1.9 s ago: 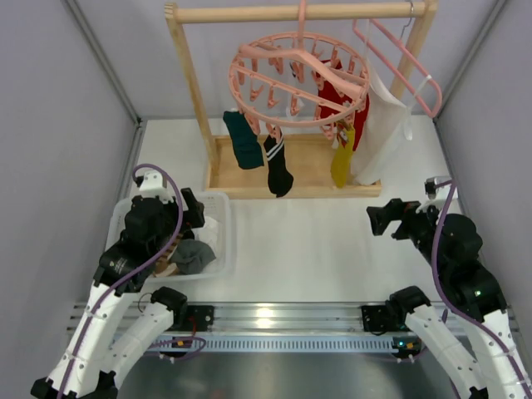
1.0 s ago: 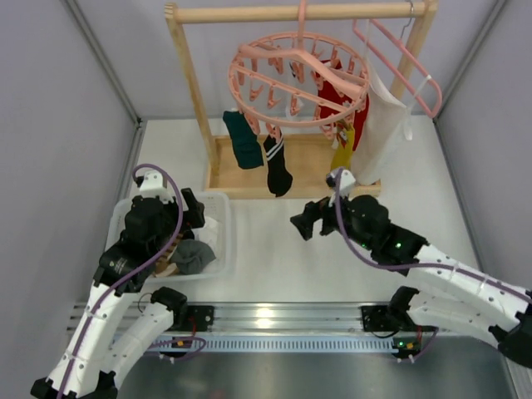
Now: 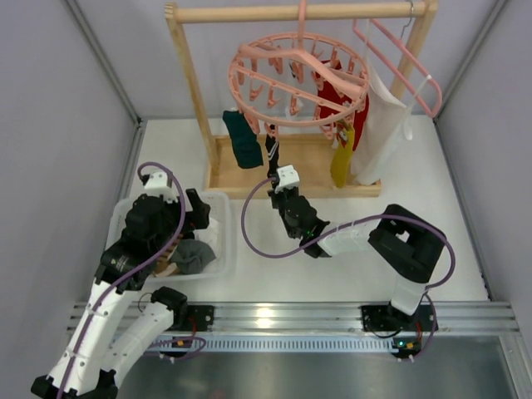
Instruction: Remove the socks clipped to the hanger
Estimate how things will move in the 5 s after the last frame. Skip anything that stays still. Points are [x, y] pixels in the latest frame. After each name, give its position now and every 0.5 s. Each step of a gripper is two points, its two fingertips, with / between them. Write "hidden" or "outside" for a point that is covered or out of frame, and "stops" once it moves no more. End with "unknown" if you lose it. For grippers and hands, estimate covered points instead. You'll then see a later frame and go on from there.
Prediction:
black sock with white stripes: [273, 163] [271, 175] [272, 181] [274, 184] [274, 183] [277, 207] [270, 224] [213, 233] [186, 240] [181, 243] [181, 243]
dark teal sock: [243, 140] [242, 138] [246, 145] [251, 152] [252, 151] hidden [253, 161] [257, 151] [253, 154] [261, 155] [255, 154]
white sock with black stripes: [294, 91] [293, 91] [289, 92] [286, 93] [285, 92] [293, 90] [281, 96] [277, 97] [271, 101] stops
red Santa sock: [331, 90] [331, 90] [326, 90] [321, 89] [320, 87] [329, 86] [316, 95] [313, 94] stops
red Santa sock: [357, 121] [357, 122] [353, 119] [349, 114] [346, 113] [355, 114] [345, 118] [345, 108] stops
yellow sock: [343, 156] [340, 158] [342, 156] [345, 153] [348, 151] [344, 152] [350, 150] [350, 143] stops
robot's left gripper: [178, 209]/[208, 206] [208, 159]/[237, 158] [251, 136]/[282, 139] [262, 134]/[285, 137] [271, 131]/[291, 133] [279, 130]/[285, 130] [246, 137]/[280, 141] [138, 175]/[174, 162] [114, 193]/[150, 177] [209, 190]/[240, 192] [239, 178]/[265, 187]
robot's right gripper: [274, 178]/[275, 177] [262, 198]/[263, 198] [263, 205]/[264, 205] [263, 207]/[263, 206] [263, 208]/[263, 207] [262, 214]/[262, 213] [263, 229]/[264, 228] [207, 231]/[208, 230] [179, 241]/[189, 215] [254, 233]/[273, 203] [310, 237]/[332, 209]

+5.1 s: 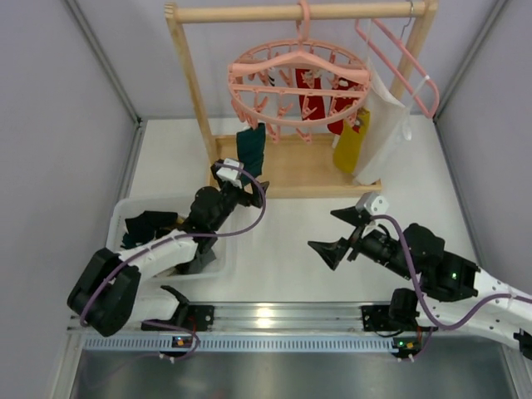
dark teal sock: [251, 154] [261, 155] [259, 155] [282, 170] [308, 170] hidden hidden hidden hidden hidden [302, 211]
white sock with black stripes: [270, 101] [273, 99] [273, 99] [269, 103] [254, 118] [252, 123] [248, 123] [249, 123] [244, 127] [244, 124] [251, 121]
red Santa sock: [311, 95] [310, 93] [311, 95] [306, 93] [284, 90] [278, 90] stops
red Santa sock: [343, 106] [342, 108] [343, 108] [342, 103] [330, 90] [320, 87] [319, 87] [316, 87] [319, 88] [319, 87] [315, 87]
yellow sock: [351, 140] [352, 140] [353, 139] [354, 132] [359, 106] [350, 107] stops
robot's left gripper: [242, 171]/[268, 182] [251, 157]/[266, 165] [264, 162]/[265, 162] [294, 181]/[294, 181] [323, 188]/[323, 188] [331, 188]/[331, 189] [333, 189]/[334, 189] [334, 189]/[334, 189] [336, 191]/[336, 191] [336, 192]/[336, 193] [313, 204]/[313, 204]
robot's right gripper: [309, 240]/[330, 212] [301, 247]/[320, 218] [303, 247]/[322, 218] [348, 185]/[378, 170] [298, 135]/[335, 123] [300, 133]/[328, 122] [300, 134]/[325, 124] [305, 140]/[327, 132] [307, 138]/[325, 131] [314, 130]/[321, 128] [310, 135]/[324, 130]

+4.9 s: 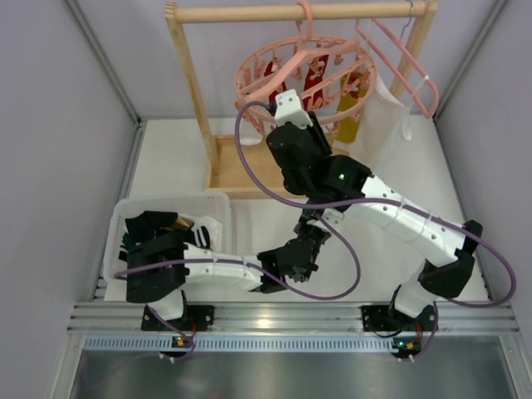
dark teal sock: [309, 211] [254, 211] hidden [206, 238] stops
white sock with black stripes: [252, 119] [247, 133] [254, 115] [248, 124] [254, 114] [255, 113] [256, 110] [259, 110] [256, 111] [248, 116] [244, 138]
red Santa sock: [275, 90] [274, 103] [281, 92] [283, 100] [286, 97] [292, 98] [293, 97] [294, 97] [295, 98] [298, 101] [275, 96]
red Santa sock: [315, 85] [313, 99] [321, 90] [323, 99] [326, 94] [329, 99] [331, 98] [331, 98] [331, 101] [333, 102] [317, 97]
yellow sock: [350, 106] [347, 111] [349, 112] [350, 118] [352, 123] [354, 121] [354, 124] [355, 124] [352, 131] [358, 131] [345, 119]
robot's left gripper: [320, 203]/[320, 203] [262, 214]/[262, 214] [199, 204]/[199, 204] [188, 219]/[216, 209] [229, 193]/[253, 192] [248, 165]/[271, 169] [251, 137]/[275, 141] [254, 119]/[276, 125] [266, 120]/[266, 121] [256, 143]/[256, 143] [244, 166]/[244, 166]
robot's right gripper: [309, 132]/[321, 128] [323, 160]/[363, 149] [329, 172]/[369, 161] [330, 175]/[368, 165] [338, 184]/[373, 174] [340, 198]/[372, 184] [332, 209]/[361, 191] [325, 218]/[350, 197] [321, 219]/[346, 197] [331, 217]/[356, 195] [342, 215]/[367, 193]

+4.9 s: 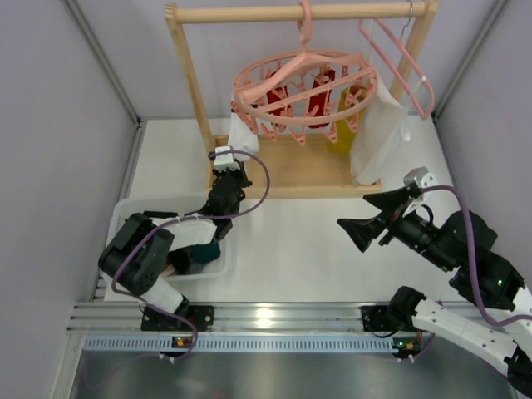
white sock with black stripes: [242, 136] [258, 154] [272, 166] [296, 175] [323, 183] [343, 185] [349, 185] [349, 185] [349, 185] [349, 185] [321, 212]
red Santa sock: [277, 95] [264, 108] [290, 112] [271, 132] [261, 149] [280, 160] [274, 161] [276, 161] [279, 161] [275, 159] [280, 162]
red Santa sock: [321, 97] [290, 98] [291, 103] [273, 105] [253, 118] [250, 139] [246, 135] [249, 137] stops
yellow sock: [345, 121] [343, 108] [329, 105] [304, 95] [276, 95] [254, 106] stops
round pink clip hanger: [305, 88] [312, 85] [316, 84] [315, 81] [314, 79] [307, 80] stops
robot's left gripper: [242, 161]/[242, 161] [266, 186]/[266, 186] [281, 201]/[282, 201] [309, 205]/[310, 205] [331, 214]/[331, 214] [347, 215]/[347, 215] [353, 214]/[353, 214] [353, 213]/[353, 214] [353, 214]/[354, 214] [354, 214]/[354, 214] [347, 219]/[347, 219]
robot's right gripper: [339, 217]/[364, 195] [361, 201]/[389, 183] [338, 178]/[370, 162] [324, 175]/[355, 156] [315, 171]/[344, 153] [309, 157]/[345, 143] [316, 145]/[347, 134] [323, 137]/[348, 128] [324, 138]/[343, 131] [331, 130]/[343, 125] [327, 129]/[341, 124]

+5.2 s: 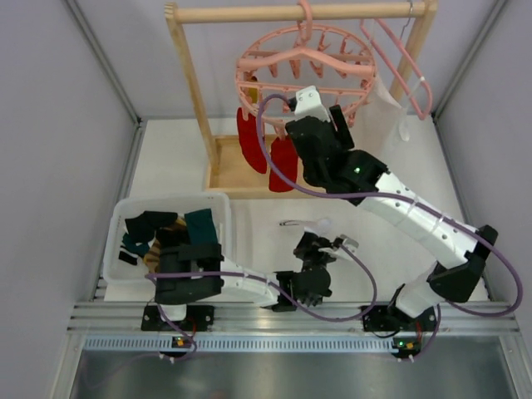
white sock with black stripes: [306, 226] [290, 220] [231, 205] [198, 223] stops
red Santa sock: [283, 164] [281, 161] [279, 159] [268, 159] [271, 155] [262, 154] [264, 150] [264, 153] [282, 162] [305, 167] [326, 178]
red Santa sock: [251, 140] [248, 141] [248, 137] [243, 134] [249, 129] [245, 126] [248, 124] [246, 123] [249, 130] [259, 147] [285, 161]
yellow sock: [252, 108] [248, 110] [255, 109] [253, 106] [262, 102] [261, 100] [267, 97] [267, 97] [263, 102] [251, 120] [251, 145]
robot's left gripper: [310, 226]/[310, 226] [288, 221]/[288, 221] [231, 209]/[232, 209] [195, 217]/[197, 216] [200, 215]/[230, 209] [238, 170]/[263, 178] [257, 151]/[273, 164] [266, 155]/[266, 155] [287, 171]/[287, 171] [306, 180]/[306, 180] [321, 185]/[321, 186]
robot's right gripper: [315, 135]/[341, 126] [315, 152]/[351, 140] [325, 157]/[363, 147] [322, 159]/[360, 148] [324, 163]/[361, 152] [330, 173]/[366, 159] [324, 194]/[353, 172] [318, 200]/[344, 174] [329, 178]/[357, 159] [330, 133]/[363, 123] [314, 141]/[342, 133]

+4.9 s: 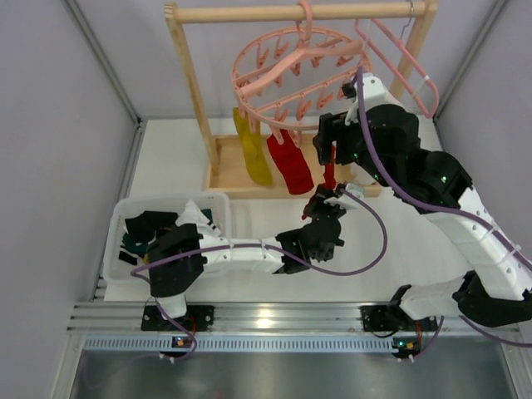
red Santa sock: [326, 178] [328, 179] [328, 179] [328, 179] [324, 187] [300, 204] [251, 209] [197, 214] [172, 231] [168, 228] [168, 228]
red Santa sock: [289, 162] [258, 155] [272, 155] [269, 157] [274, 157] [268, 156] [278, 156] [267, 157] stops
yellow sock: [253, 147] [238, 128] [241, 132] [241, 134] [245, 135] [239, 133] [253, 134] [236, 133] [247, 127] [242, 140] [247, 125]
robot's left gripper: [321, 185]/[321, 186] [327, 186]/[327, 187] [328, 187]/[328, 187] [328, 187]/[328, 187] [328, 188]/[328, 188] [307, 203]/[307, 203] [264, 209]/[264, 209] [200, 205]/[200, 205] [168, 215]/[197, 201] [231, 194]/[256, 199] [248, 172]/[271, 184]
robot's right gripper: [315, 139]/[342, 131] [308, 145]/[333, 135] [308, 143]/[329, 134] [308, 147]/[326, 139] [312, 140]/[319, 137] [304, 142]/[323, 134] [304, 155]/[336, 141] [311, 166]/[343, 152] [310, 169]/[341, 155] [318, 179]/[348, 164] [317, 194]/[342, 172]

